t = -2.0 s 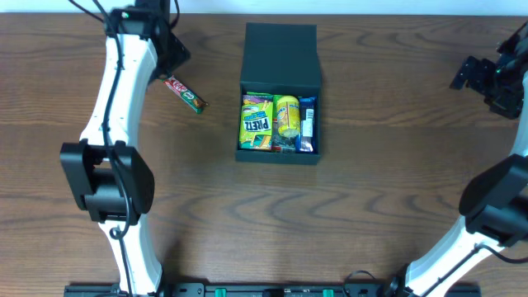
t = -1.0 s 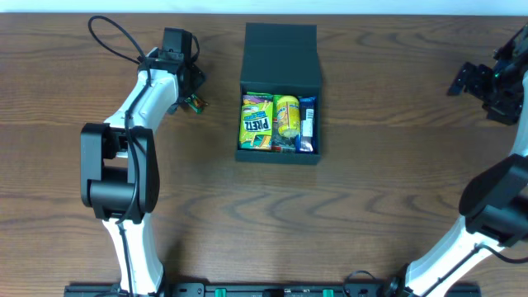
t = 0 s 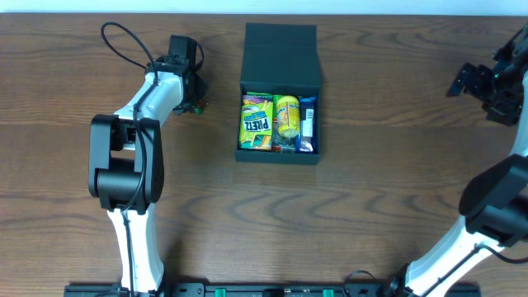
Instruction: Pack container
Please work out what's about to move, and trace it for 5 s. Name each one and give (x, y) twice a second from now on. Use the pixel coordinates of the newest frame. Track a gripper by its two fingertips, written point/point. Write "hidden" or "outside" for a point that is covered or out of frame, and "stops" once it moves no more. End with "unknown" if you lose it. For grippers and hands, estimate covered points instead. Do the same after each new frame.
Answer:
red and green KitKat bar: (186, 94) (200, 82) (225, 77) (292, 105) (311, 122) (306, 126) stops
robot's left gripper: (185, 101)/(193, 94) (185, 84)/(191, 81) (226, 71)/(233, 70) (309, 114)/(318, 115) (311, 115)/(321, 116) (298, 111)/(317, 111) (237, 70)/(240, 69) (193, 48)/(194, 47) (207, 66)/(207, 66) (240, 68)/(240, 68) (242, 61)/(242, 61)
robot's right gripper: (449, 94)/(486, 116) (450, 93)/(487, 114) (455, 86)/(492, 108) (460, 85)/(498, 107) (460, 85)/(498, 107) (460, 87)/(497, 108) (454, 83)/(470, 92) (382, 59)/(382, 59) (327, 82)/(327, 82) (324, 78)/(324, 78) (314, 69)/(314, 69)

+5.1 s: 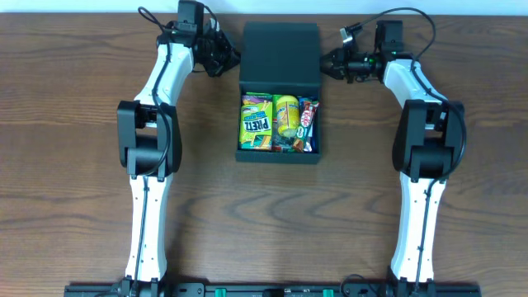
dark green box with hinged lid: (280, 93) (282, 85) (283, 81) (283, 81) (280, 114) (279, 122) stops
robot's left gripper: (243, 58)/(244, 58) (249, 34)/(249, 34) (245, 35)/(246, 35) (235, 34)/(236, 34) (233, 34)/(233, 34) (215, 38)/(215, 38) (198, 49)/(199, 49) (197, 60)/(197, 60) (197, 61)/(198, 61) (201, 179)/(201, 179) (190, 189)/(226, 195)
robot's right gripper: (313, 64)/(313, 64) (313, 56)/(313, 56) (318, 33)/(318, 33) (311, 48)/(311, 48) (309, 61)/(309, 61) (332, 70)/(332, 70) (319, 112)/(319, 112) (321, 145)/(321, 145) (352, 137)/(352, 137) (357, 210)/(357, 210) (333, 210)/(369, 219)

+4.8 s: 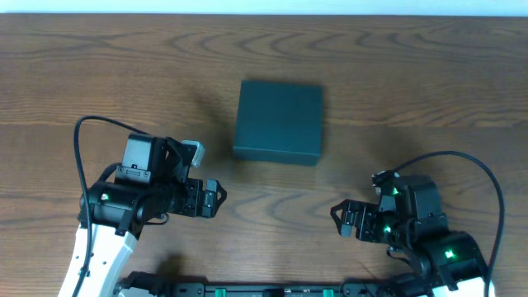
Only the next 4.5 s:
robot's left gripper: (190, 189)/(226, 196) (185, 189)/(222, 194) (131, 187)/(177, 188) (125, 192)/(167, 187) (128, 185)/(170, 183) stops
robot's right gripper: (333, 212)/(370, 217) (333, 210)/(369, 219) (333, 210)/(368, 219) (333, 210)/(368, 219) (333, 210)/(368, 219) (333, 210)/(368, 219) (361, 187)/(401, 196) (361, 194)/(400, 198) stops

